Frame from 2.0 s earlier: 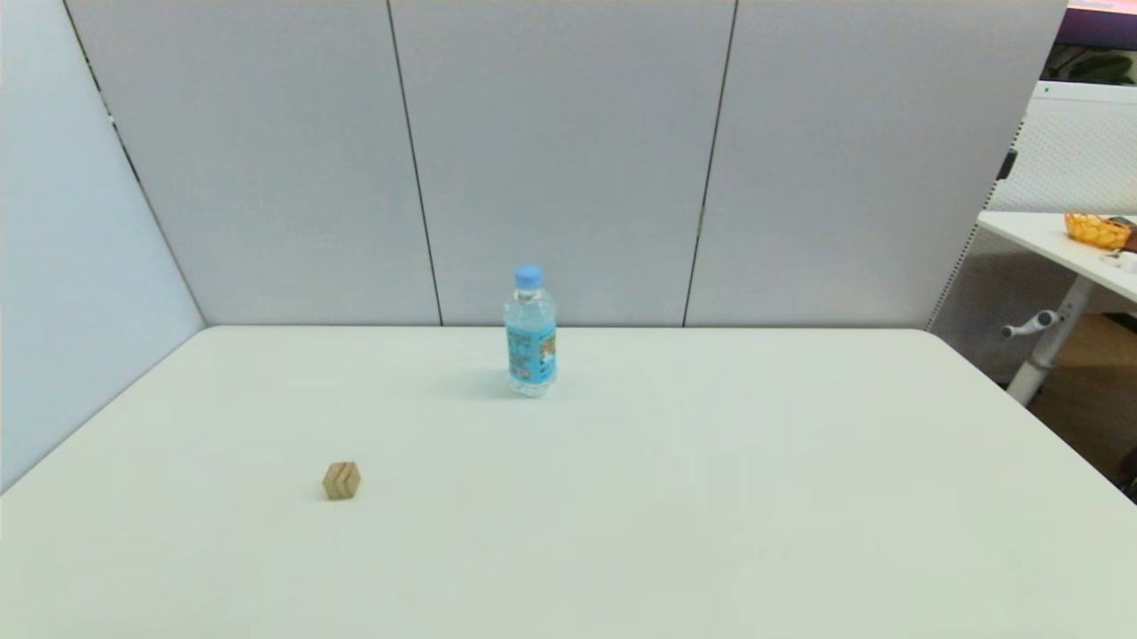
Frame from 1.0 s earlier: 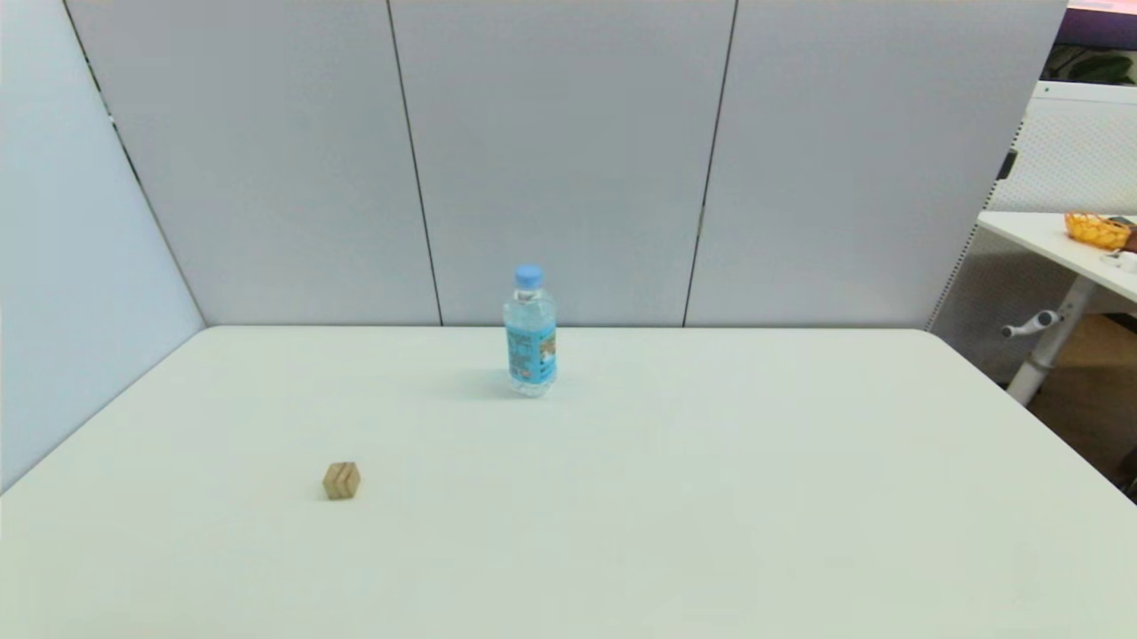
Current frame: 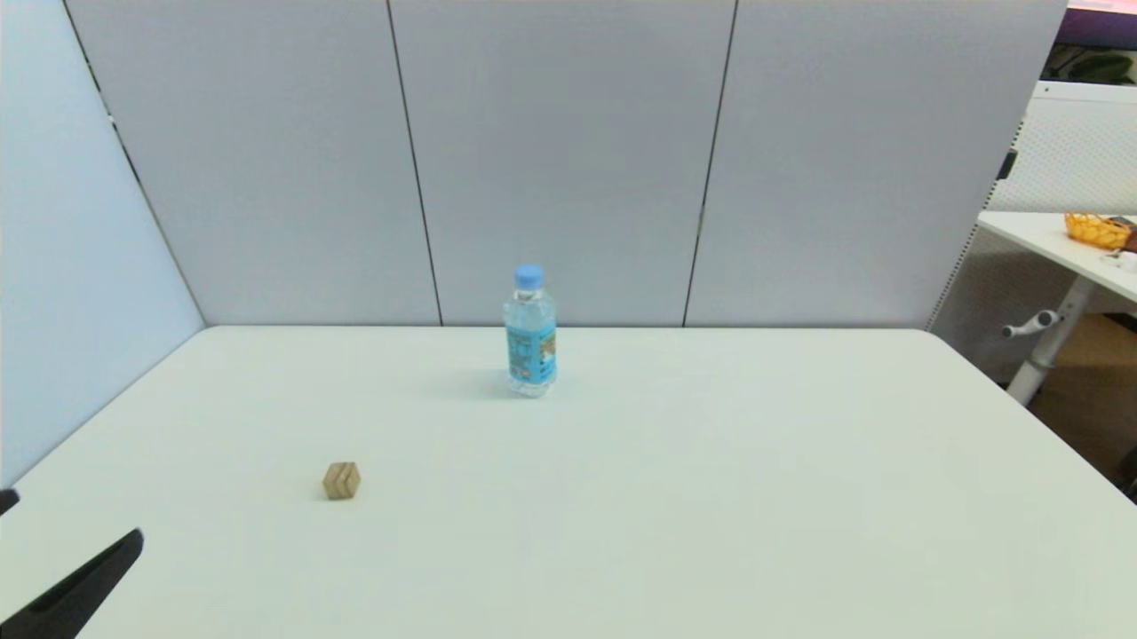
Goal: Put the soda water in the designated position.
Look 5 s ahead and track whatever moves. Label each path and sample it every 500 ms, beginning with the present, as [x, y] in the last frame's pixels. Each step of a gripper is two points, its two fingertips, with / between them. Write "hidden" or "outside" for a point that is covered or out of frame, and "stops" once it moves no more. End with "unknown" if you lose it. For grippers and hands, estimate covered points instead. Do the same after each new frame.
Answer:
clear water bottle with blue cap and label: [531, 337] [531, 337] [531, 337] [531, 337] [531, 337] [531, 337] [531, 337] [531, 337] [537, 334] [515, 313] [448, 323]
robot's left gripper: outside/[112, 561] [245, 359]/[333, 393] [403, 340]/[470, 370] [482, 319]/[543, 344] [508, 312]/[567, 333] [521, 298]/[579, 318] [518, 294]/[577, 312] [531, 296]/[579, 311] [544, 302]/[576, 312] [525, 275]/[558, 284] [459, 283]/[495, 294]

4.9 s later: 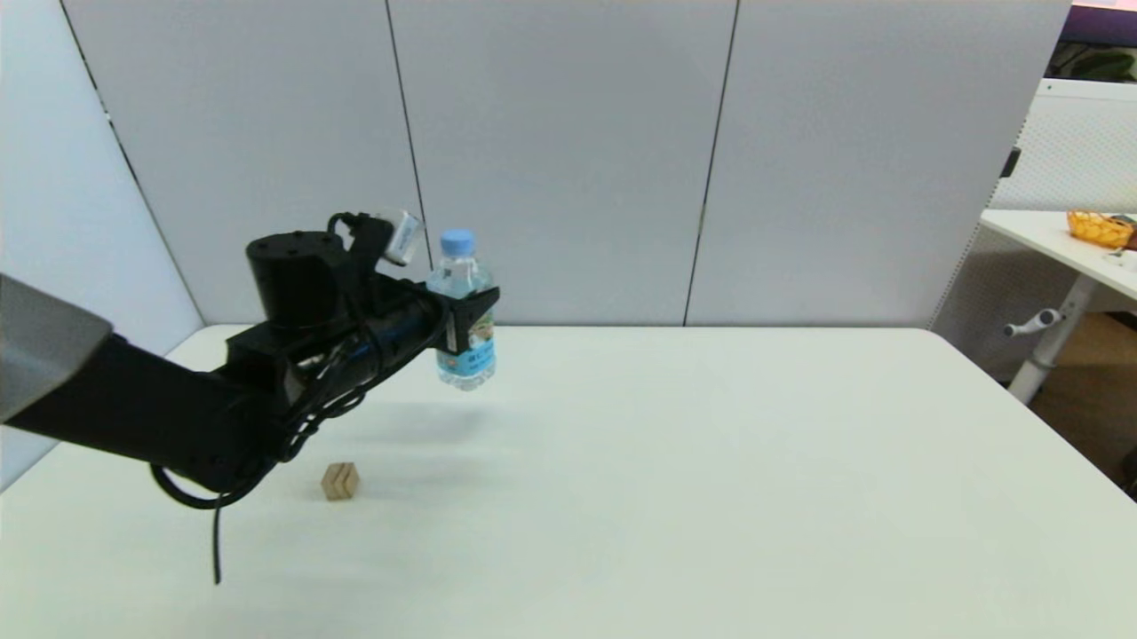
clear water bottle with blue cap and label: [462, 316] [360, 366] [319, 411] [281, 455] [285, 466] [292, 475] [296, 481] [296, 481] [295, 481] [297, 484] [296, 494]
robot's left gripper: [471, 278]/[507, 289] [366, 320]/[407, 333] [313, 358]/[358, 374] [287, 399]/[333, 418] [293, 421]/[339, 440] [304, 427]/[348, 445] [305, 421]/[349, 438] [303, 421]/[347, 437] [302, 423]/[346, 440] [305, 425]/[349, 441] [294, 420]/[361, 445]

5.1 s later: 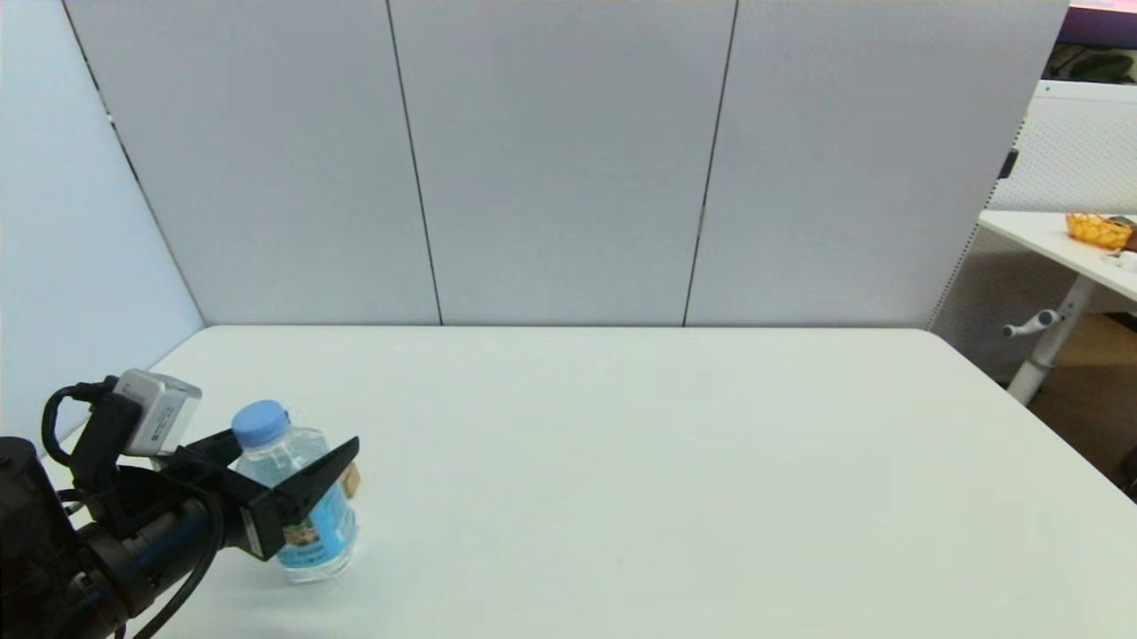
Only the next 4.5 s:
robot's left gripper: [290, 418]/[362, 445] [261, 429]/[344, 463] [191, 443]/[286, 486] [52, 489]/[167, 540] outside/[30, 594] outside outside outside stops

